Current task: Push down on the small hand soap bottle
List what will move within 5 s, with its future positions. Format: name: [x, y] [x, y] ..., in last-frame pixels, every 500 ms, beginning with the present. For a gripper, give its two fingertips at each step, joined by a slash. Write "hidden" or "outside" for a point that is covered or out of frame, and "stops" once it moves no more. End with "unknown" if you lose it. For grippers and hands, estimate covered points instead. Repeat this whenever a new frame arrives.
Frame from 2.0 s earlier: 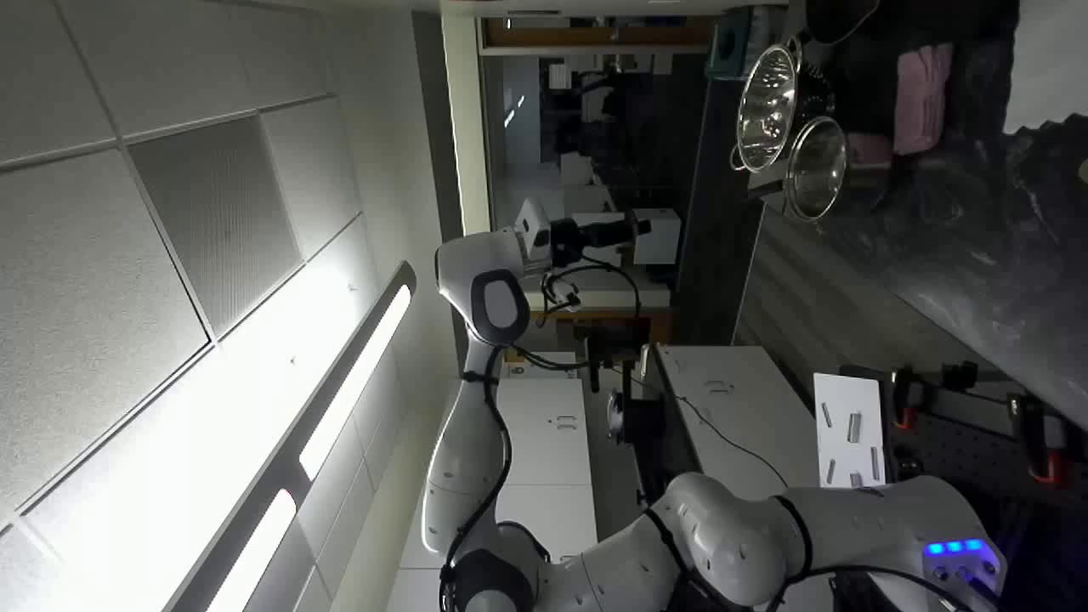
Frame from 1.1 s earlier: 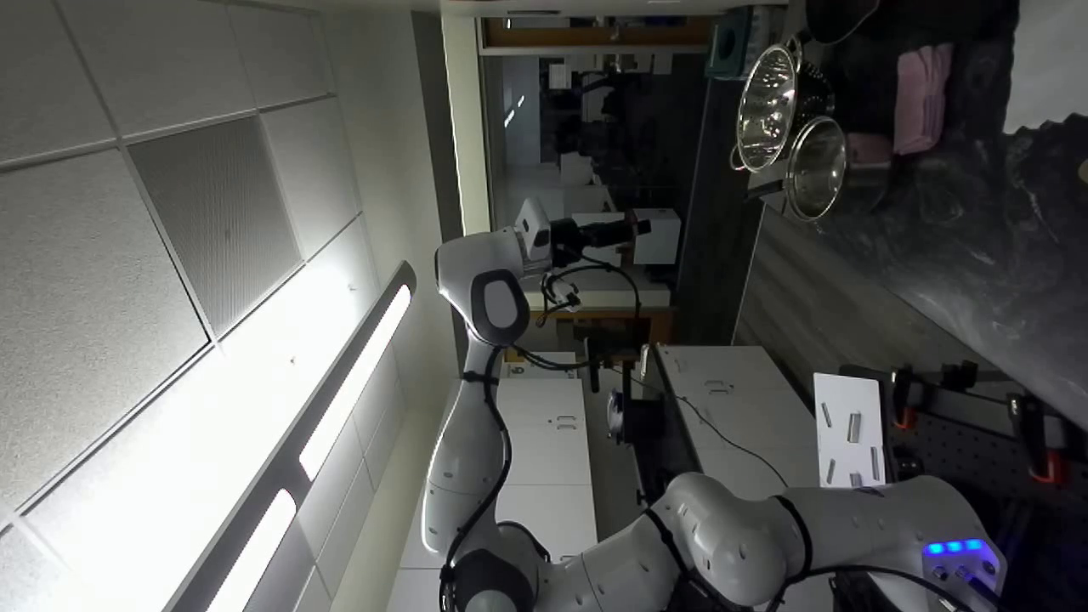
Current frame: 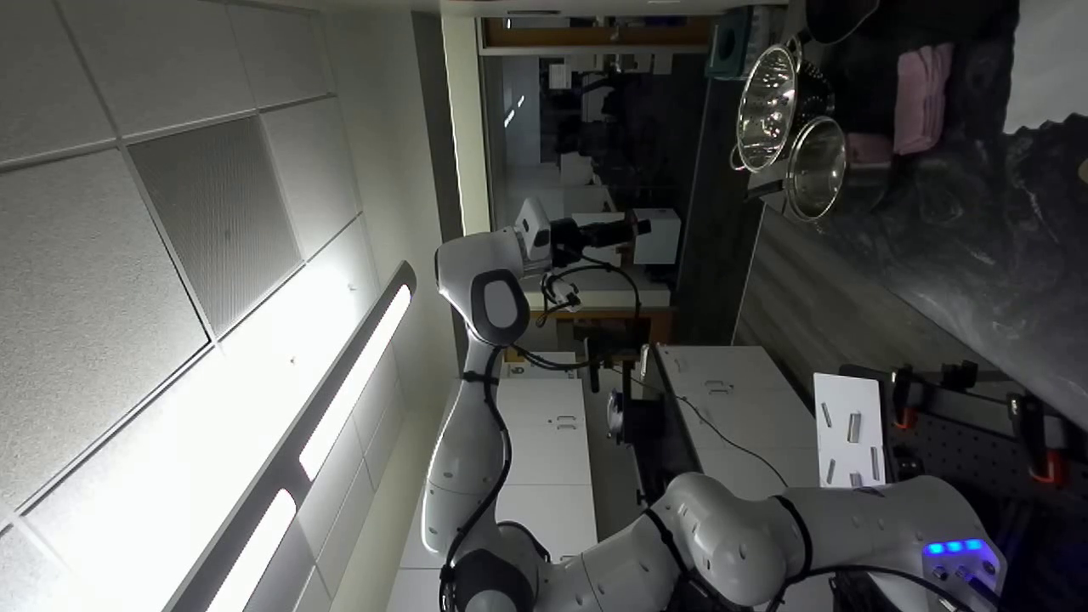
gripper: [647, 224]/[625, 225] [647, 224]/[625, 225] [647, 224]/[625, 225] [647, 224]/[625, 225] [647, 224]/[625, 225] [647, 224]/[625, 225] [647, 224]/[625, 225] [651, 211]/[628, 212] [660, 160]/[635, 162] [675, 113]/[646, 114] [686, 77]/[653, 76]

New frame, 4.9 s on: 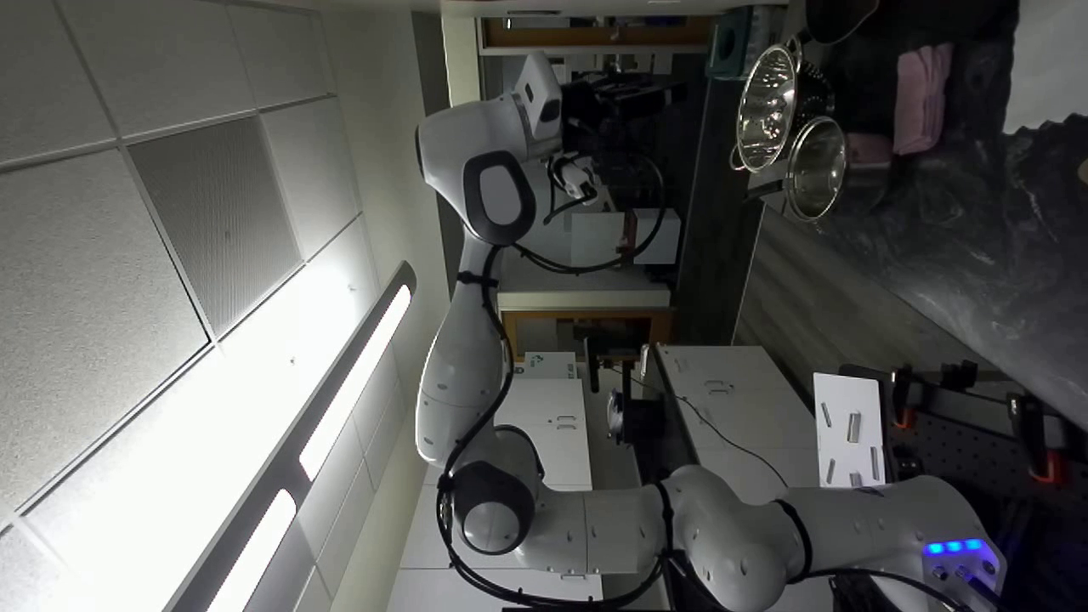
gripper: [683, 87]/[651, 86] [692, 53]/[670, 53] [708, 32]/[707, 32] [729, 23]/[728, 23] outside outside outside outside outside outside outside

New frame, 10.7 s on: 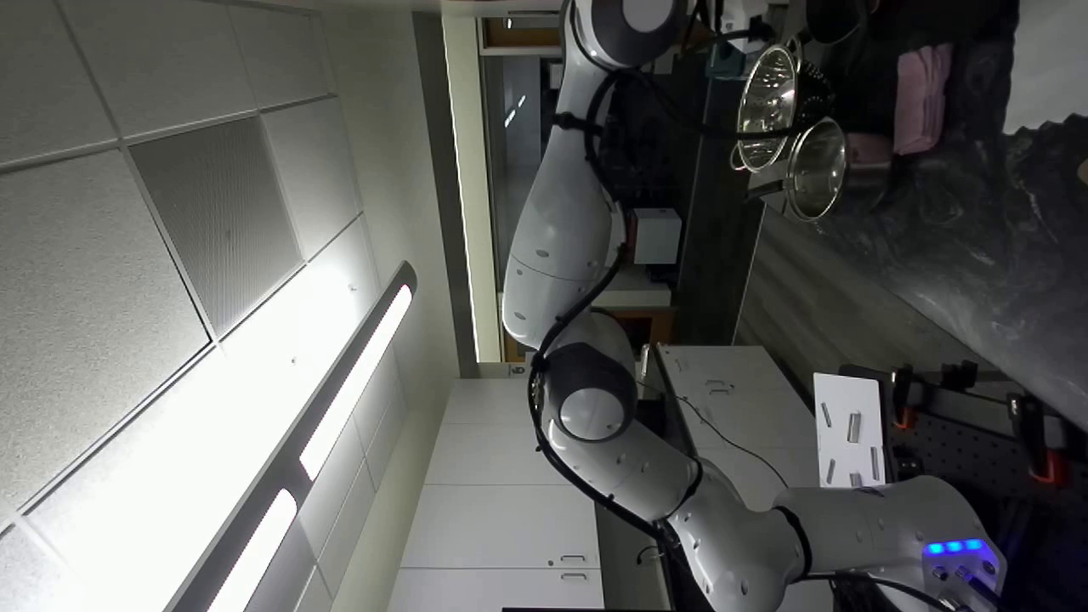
gripper: outside outside outside outside outside outside outside [667, 39]/[649, 48] [651, 80]/[627, 89] [658, 145]/[638, 140] [653, 182]/[636, 170]

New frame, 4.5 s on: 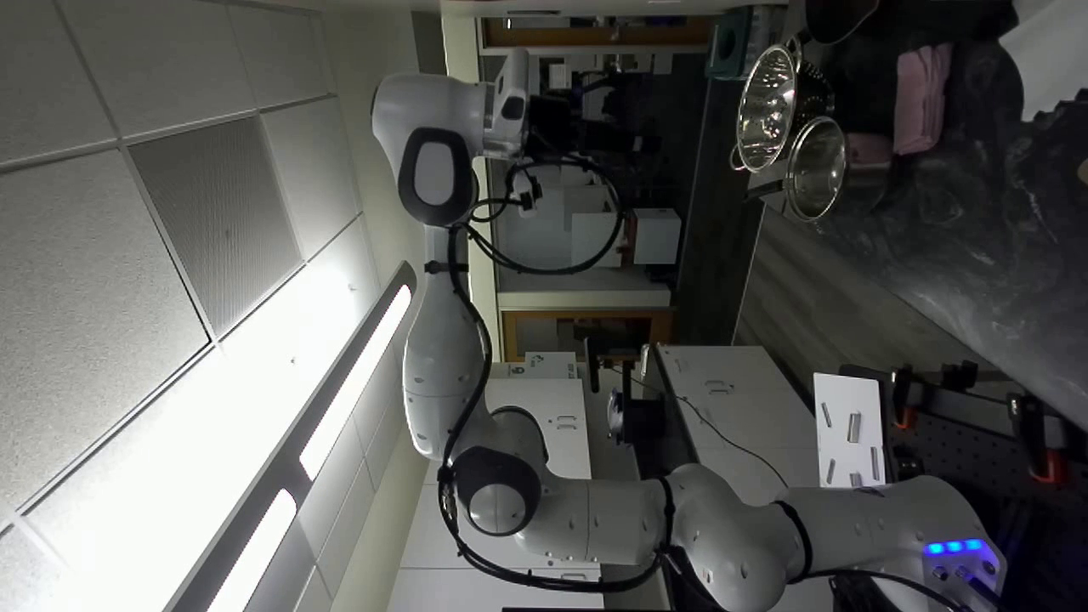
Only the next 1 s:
gripper: [659, 142]/[638, 138] [653, 181]/[636, 169] [655, 187]/[639, 175]

